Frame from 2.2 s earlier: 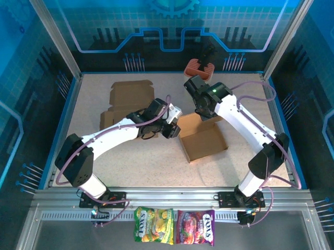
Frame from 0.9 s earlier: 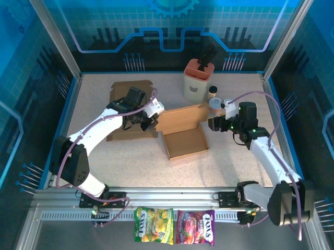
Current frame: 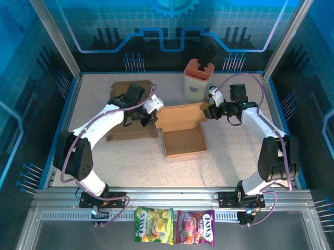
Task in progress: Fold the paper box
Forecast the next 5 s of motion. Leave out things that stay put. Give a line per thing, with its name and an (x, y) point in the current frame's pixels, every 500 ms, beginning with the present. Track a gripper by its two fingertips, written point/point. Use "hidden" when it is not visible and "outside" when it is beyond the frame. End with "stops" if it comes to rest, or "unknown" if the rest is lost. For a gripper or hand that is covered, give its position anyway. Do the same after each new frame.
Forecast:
brown cardboard box: (182, 130) (181, 127) (181, 118) (183, 122) (185, 125) (187, 128) (189, 131) (190, 134) stops
robot's left gripper: (157, 120)/(157, 120) (156, 117)/(156, 117) (161, 108)/(161, 108) (166, 106)/(166, 106) (166, 115)/(166, 115) (168, 124)/(169, 124) (170, 126)/(170, 126) stops
robot's right gripper: (202, 111)/(206, 108) (202, 110)/(202, 109) (203, 105)/(203, 105) (204, 104)/(204, 104) (203, 113)/(203, 112) (198, 120)/(208, 119) (198, 130)/(214, 130) (204, 125)/(218, 129) (200, 117)/(204, 129) (193, 117)/(194, 125) (193, 123)/(193, 126)

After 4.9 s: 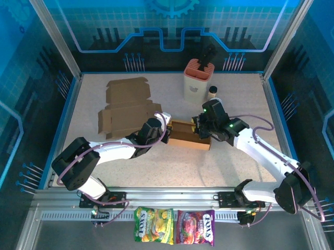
robot's left gripper: (170, 126)/(170, 126) (168, 127)/(171, 128) (158, 130)/(165, 133) (161, 120)/(168, 119) (166, 131)/(172, 130) (168, 136)/(174, 135) (169, 136)/(174, 135) (169, 137)/(174, 136) (168, 137)/(174, 136) (166, 135)/(172, 134) (165, 136)/(171, 134)
robot's right gripper: (193, 122)/(193, 126) (193, 123)/(193, 124) (194, 131)/(194, 131) (194, 136)/(194, 136) (195, 140)/(195, 140) (199, 139)/(203, 149) (210, 127)/(221, 133) (205, 132)/(214, 134) (205, 132)/(212, 134) (207, 133)/(211, 134) (207, 128)/(215, 131)

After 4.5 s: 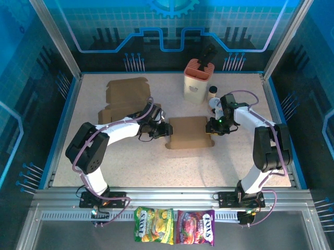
robot's left gripper: (166, 135)/(172, 133) (165, 136)/(171, 134) (167, 135)/(172, 134) (167, 133)/(173, 131) (170, 134)/(173, 133) (171, 134)/(172, 134) (169, 135)/(169, 134) (168, 135)/(169, 134) (171, 130)/(176, 133) (178, 131)/(181, 144) (179, 134)/(181, 147)
robot's right gripper: (207, 133)/(211, 134) (207, 128)/(215, 131) (205, 132)/(211, 134) (204, 131)/(213, 134) (204, 131)/(213, 136) (202, 129)/(211, 133) (200, 128)/(209, 133) (199, 127)/(204, 131) (198, 123)/(201, 127) (200, 128)/(203, 134) (201, 131)/(203, 138)

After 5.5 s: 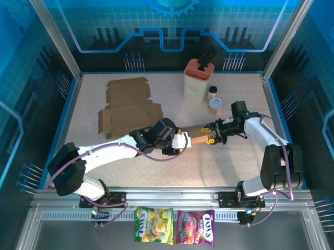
brown cardboard box: (190, 136) (190, 136) (190, 138) (190, 139) (187, 140) (185, 142) stops
robot's left gripper: (181, 135)/(181, 149) (178, 135)/(179, 149) (178, 137)/(178, 145) (181, 137)/(182, 144) (176, 143)/(178, 149) stops
robot's right gripper: (201, 132)/(204, 139) (202, 132)/(204, 139) (201, 133)/(203, 141) (208, 123)/(212, 137) (222, 121)/(227, 133) (198, 129)/(205, 138) (198, 131)/(203, 139) (199, 136)/(203, 140) (208, 122)/(213, 127) (205, 122)/(213, 124) (204, 125)/(210, 126)

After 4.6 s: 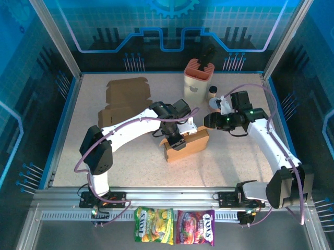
robot's left gripper: (178, 141)/(181, 147) (178, 141)/(181, 148) (178, 141)/(181, 148) (178, 141)/(181, 148) (177, 141)/(181, 147) (178, 141)/(181, 147) (178, 141)/(181, 147) (178, 140)/(181, 147) (177, 139)/(181, 146) (172, 132)/(179, 141) (156, 129)/(163, 133)
robot's right gripper: (204, 123)/(211, 125) (204, 126)/(210, 126) (208, 126)/(215, 126) (204, 126)/(209, 126) (205, 128)/(210, 128) (207, 129)/(209, 129) (208, 130)/(208, 130) (209, 132)/(210, 132) stops

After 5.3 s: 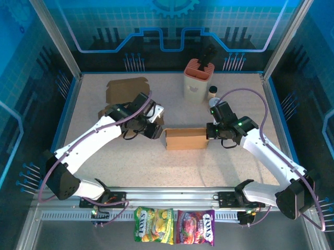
robot's left gripper: (153, 130)/(159, 133) (159, 131)/(164, 135) (160, 130)/(165, 134) (162, 129)/(165, 131) (164, 128)/(165, 129) (165, 128)/(166, 128) (166, 129)/(167, 129) (166, 130)/(167, 130) (167, 135)/(167, 135) stops
robot's right gripper: (211, 132)/(211, 132) (211, 132)/(211, 132) (211, 132)/(211, 132) (211, 132)/(211, 132) (210, 132)/(211, 132) (210, 131)/(211, 131) (211, 131)/(211, 131) (211, 131)/(211, 131) (210, 133)/(212, 133) (209, 125)/(217, 135) (213, 126)/(216, 139)

